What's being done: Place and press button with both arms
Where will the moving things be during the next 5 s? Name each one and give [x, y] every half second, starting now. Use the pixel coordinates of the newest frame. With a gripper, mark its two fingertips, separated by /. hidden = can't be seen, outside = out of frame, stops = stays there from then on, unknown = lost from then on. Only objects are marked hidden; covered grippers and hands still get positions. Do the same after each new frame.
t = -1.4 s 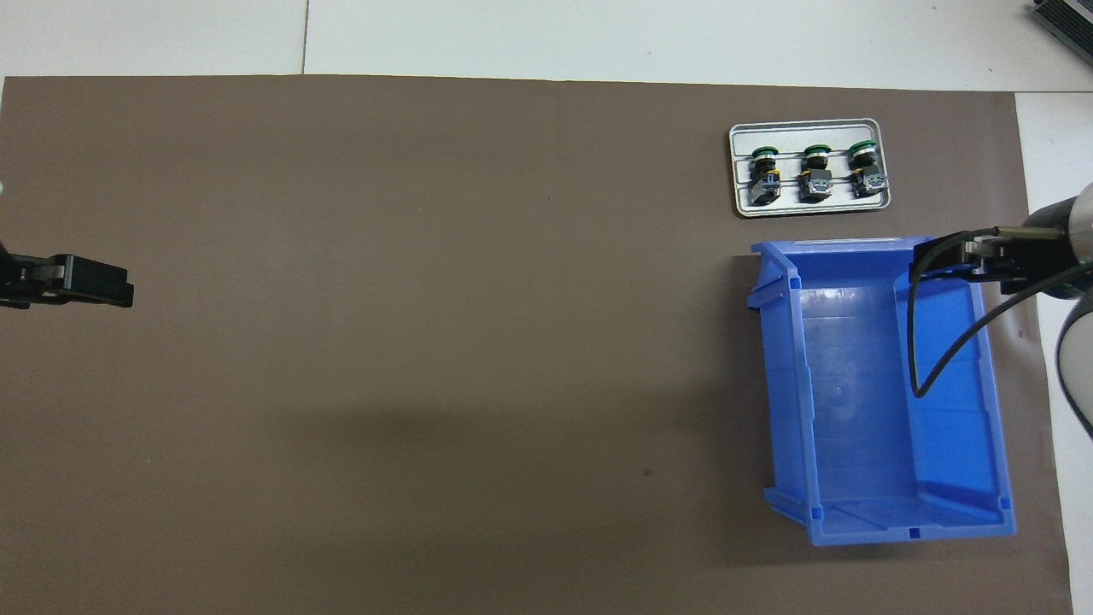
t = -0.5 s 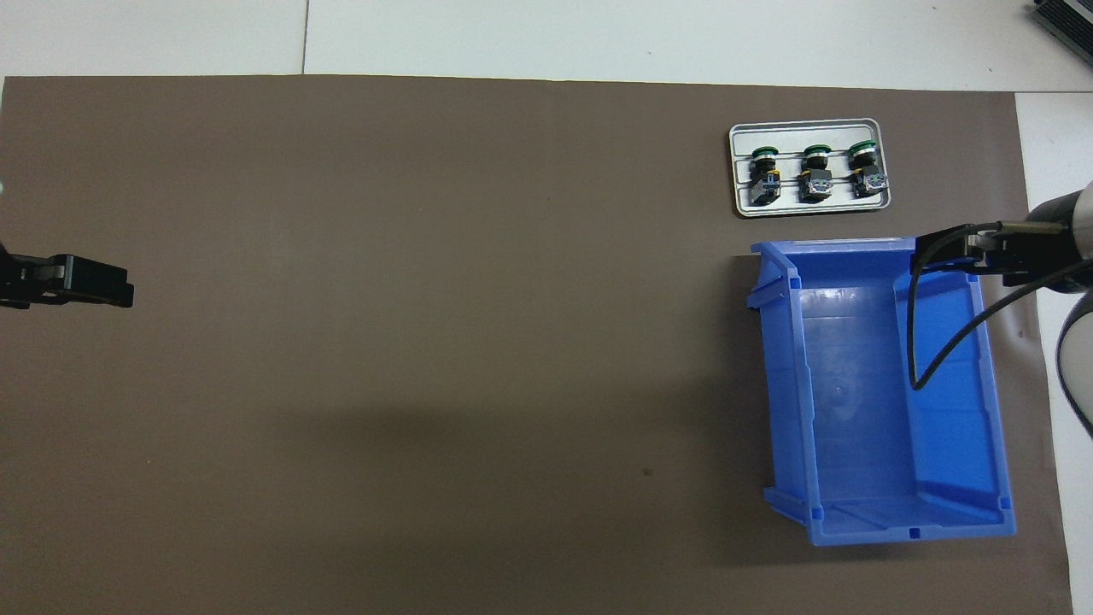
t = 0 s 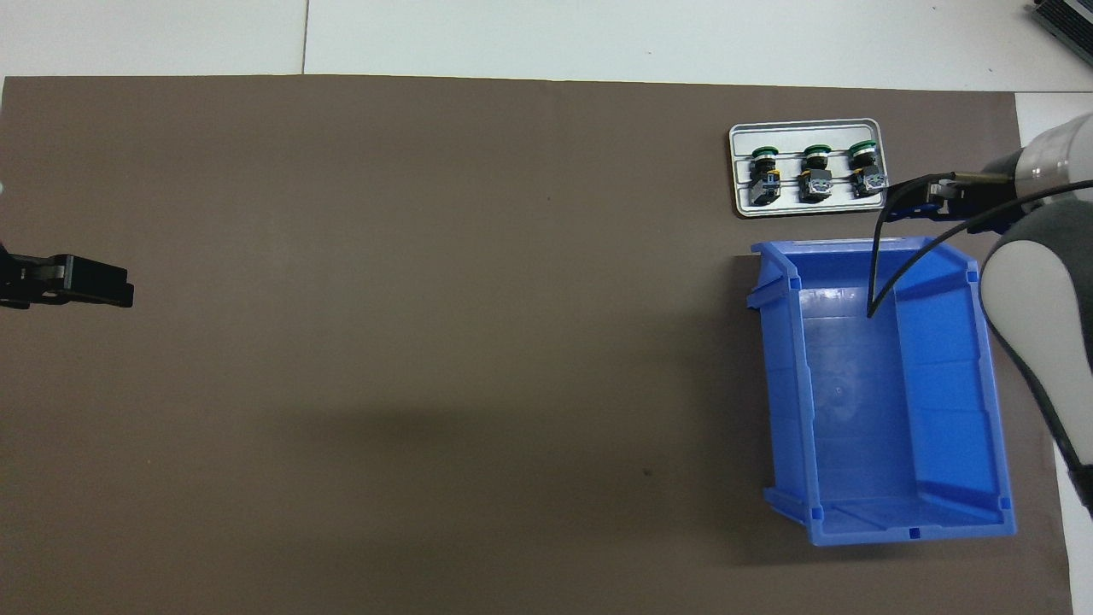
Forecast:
robot's right gripper: [968, 223]/[889, 213] [914, 184]/[847, 174] [874, 173]/[815, 166] [857, 175]/[801, 173] [847, 177]/[794, 178] [831, 177]/[806, 179] [845, 163]/[818, 162] [769, 183]/[746, 169] [636, 231]/[623, 206] [544, 282]/[537, 255] [494, 305]/[493, 278]

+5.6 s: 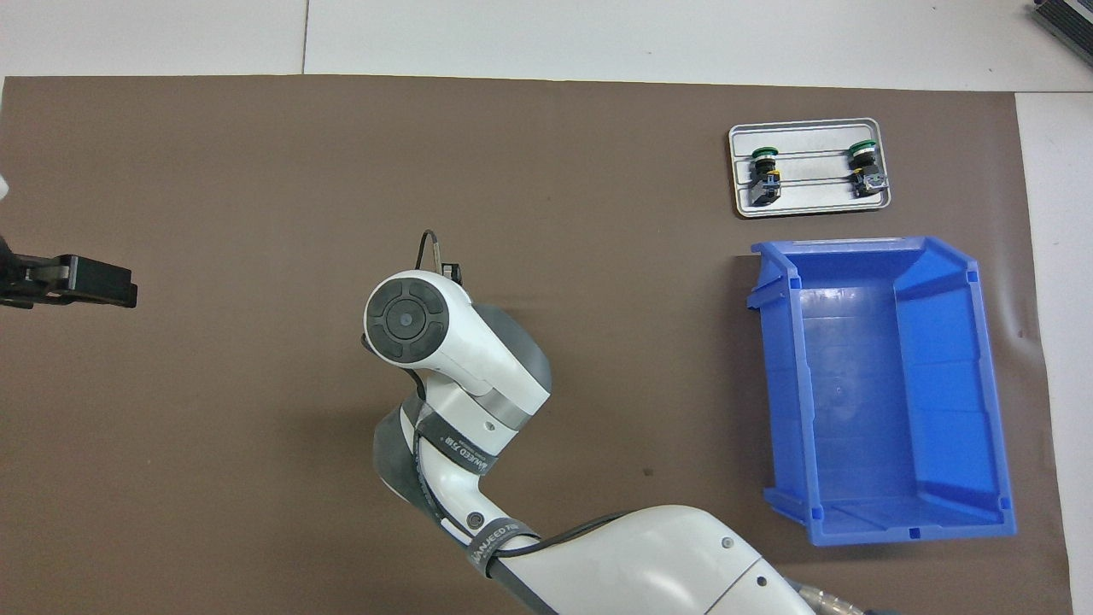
robot's left gripper: [124, 294]/[26, 296] [133, 295]/[35, 292] [210, 322]/[147, 268] [321, 349]/[280, 283] [410, 349]/[390, 282] [426, 354]/[417, 285] [456, 367]/[451, 303] [468, 375]/[464, 315] [468, 377]/[465, 318] stops
robot's right gripper: [456, 331]/[457, 305] [450, 349]/[450, 323] [474, 333]/[467, 269] [595, 305]/[573, 235] [699, 288]/[661, 222] [844, 279]/[774, 244] [940, 271]/[858, 261] [993, 276]/[903, 265] [992, 293]/[902, 282] [1006, 293]/[915, 281] [1005, 293]/[914, 281]

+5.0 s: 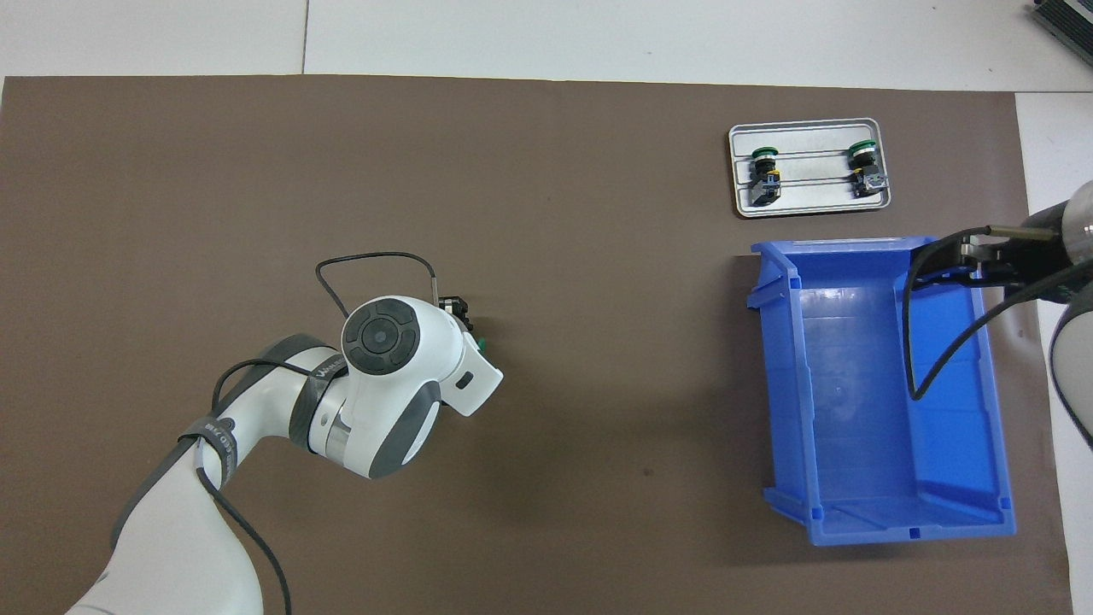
green push button: [456, 343] [454, 338] [453, 333] [450, 327] [416, 282] [392, 261] [378, 260] [382, 286] [402, 321] [408, 353] [411, 385]
robot's left gripper: [469, 376]/[467, 325] [470, 365]/[468, 332] [466, 358]/[464, 330] [460, 341]/[455, 314] [426, 290]/[414, 266] [401, 271]/[387, 249] [388, 268]/[374, 247] [393, 294]/[379, 273] [417, 325]/[403, 303] [429, 367]/[418, 342] [428, 388]/[417, 364]

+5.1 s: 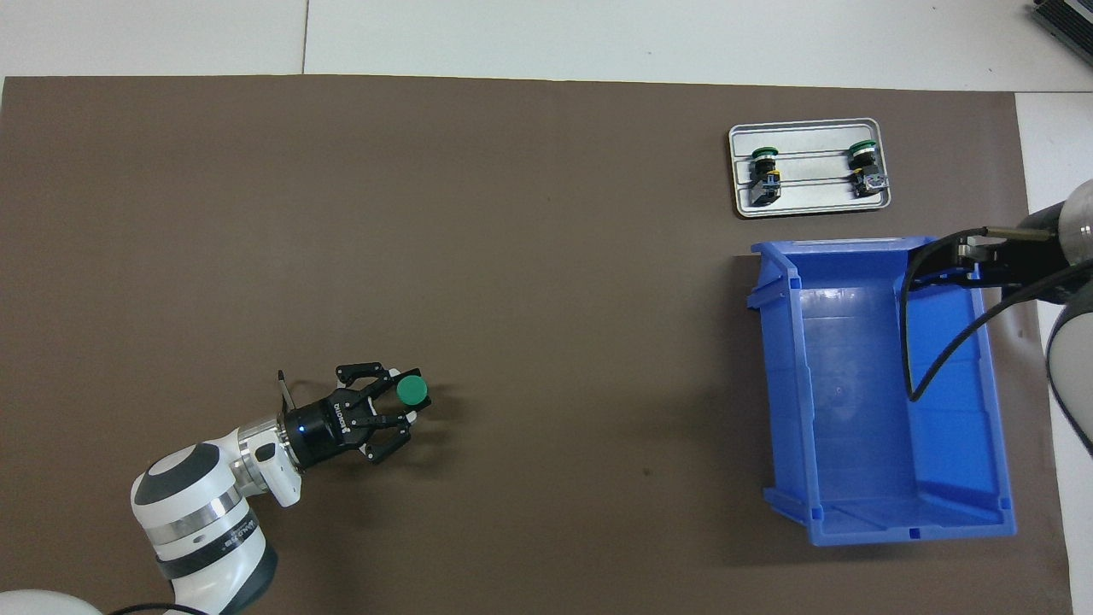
green push button: [412, 391] [415, 408] [416, 414] stops
robot's left gripper: [428, 393]/[418, 368] [431, 412]/[421, 387] [431, 418]/[420, 391] [429, 429]/[414, 392] [423, 438]/[400, 384] [420, 437]/[396, 382] [354, 428]/[332, 371] [295, 375]/[280, 318] [264, 324]/[245, 272] [306, 346]/[257, 304] [340, 397]/[277, 365]

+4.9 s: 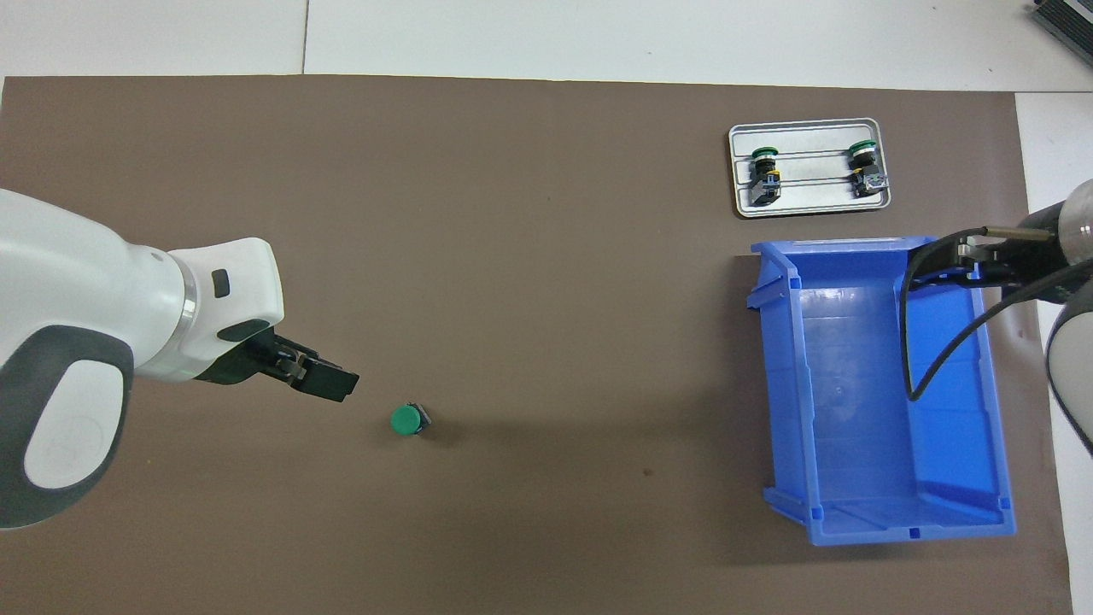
robot's left gripper: [349, 377]/[285, 345] [343, 398]/[280, 392] [329, 393]/[327, 393] [375, 390]/[374, 390] [396, 410]/[395, 410] [407, 420]/[406, 420] [407, 419]/[407, 419] [407, 419]/[406, 419] [362, 367]/[360, 367] [163, 324]/[151, 324] [111, 296]/[87, 294]
robot's right gripper: [1002, 293]/[912, 282] [1002, 293]/[912, 282] [1002, 293]/[912, 282] [1002, 293]/[912, 282] [1002, 293]/[912, 282] [1002, 293]/[912, 282] [1002, 293]/[912, 282] [1002, 293]/[912, 282] [1001, 293]/[910, 282] [985, 291]/[894, 281] [871, 299]/[784, 284]

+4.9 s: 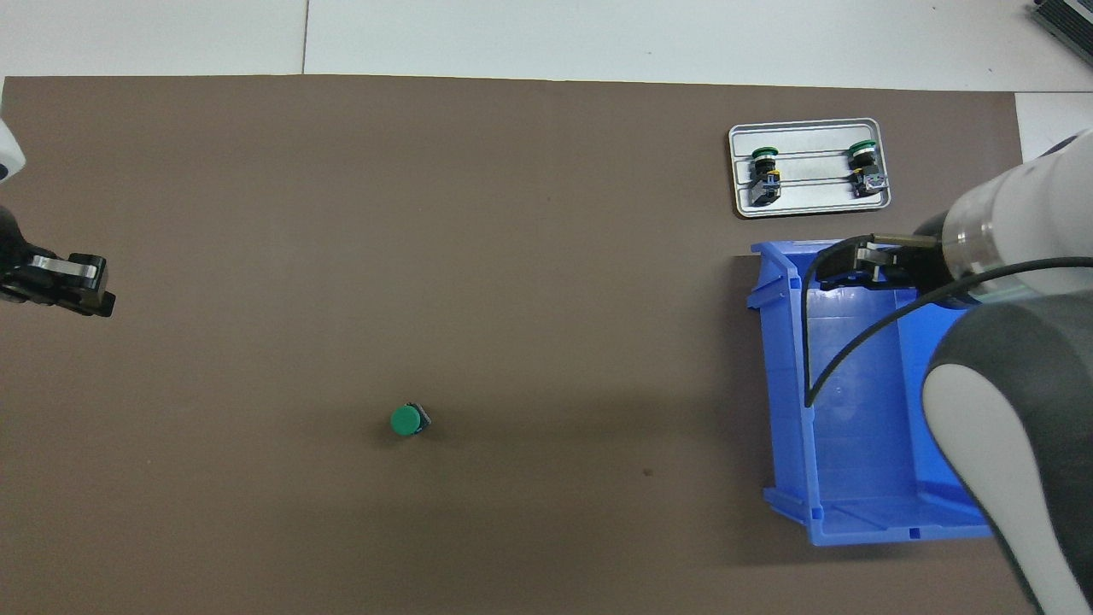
robot's left gripper: [103, 304]/[87, 303] [155, 290]/[76, 284] [180, 278]/[90, 272] [161, 284]/[71, 281] [153, 273]/[60, 270] [152, 274]/[59, 271] [134, 274]/[41, 273] stops
robot's right gripper: [913, 294]/[824, 281] [752, 330]/[669, 308] [605, 374]/[535, 342] [520, 411]/[460, 374] [471, 434]/[415, 397] [445, 432]/[396, 397] [432, 432]/[388, 400] [427, 435]/[389, 407] [424, 424]/[400, 407] [428, 412]/[404, 395] [505, 384]/[478, 365]

